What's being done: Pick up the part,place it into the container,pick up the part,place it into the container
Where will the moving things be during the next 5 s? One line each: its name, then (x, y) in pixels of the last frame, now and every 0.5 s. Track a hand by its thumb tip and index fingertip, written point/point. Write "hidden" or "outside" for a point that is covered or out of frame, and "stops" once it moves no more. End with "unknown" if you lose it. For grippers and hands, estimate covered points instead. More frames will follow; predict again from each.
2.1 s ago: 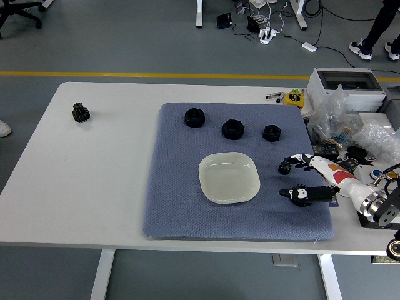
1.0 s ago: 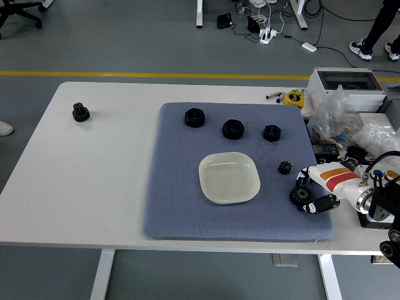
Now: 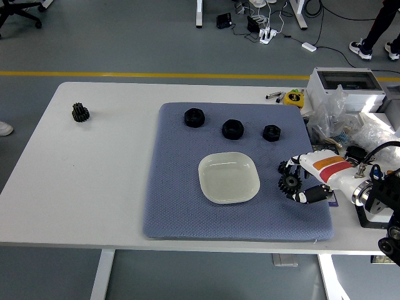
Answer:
large black gear: (290, 183) (247, 170) (221, 172) (222, 181) stops
white five-fingered robot hand: (287, 196)/(286, 173) (246, 184)/(242, 160) (220, 185)/(216, 162) (224, 189)/(214, 163) (235, 173)/(224, 130) (266, 161)/(262, 125) (281, 177)/(280, 150) (283, 179)/(287, 161) (281, 176)/(287, 163) (280, 175)/(286, 163) (280, 172)/(285, 161)

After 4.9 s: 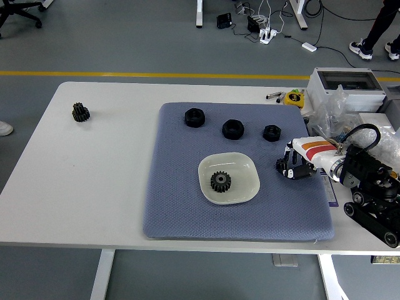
small black gear: (282, 165) (282, 166) (283, 169) (282, 166) (250, 159) (213, 172) (220, 175) stops
white five-fingered robot hand: (280, 172)/(285, 161) (281, 172)/(286, 162) (281, 176)/(288, 165) (280, 172)/(286, 162) (249, 166)/(254, 155) (213, 180)/(218, 168) (220, 182)/(225, 170) (221, 185)/(226, 172) (225, 182)/(228, 169) (230, 179)/(236, 162) (236, 133)/(245, 114)

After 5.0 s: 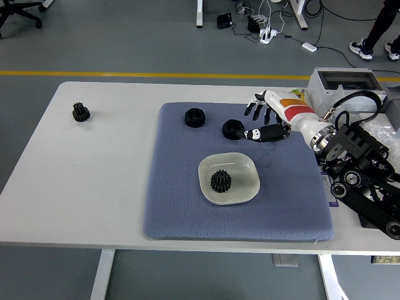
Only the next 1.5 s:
white five-fingered robot hand: (236, 133)/(245, 114) (255, 122)/(264, 96) (314, 134)/(296, 112) (346, 146)/(324, 121)

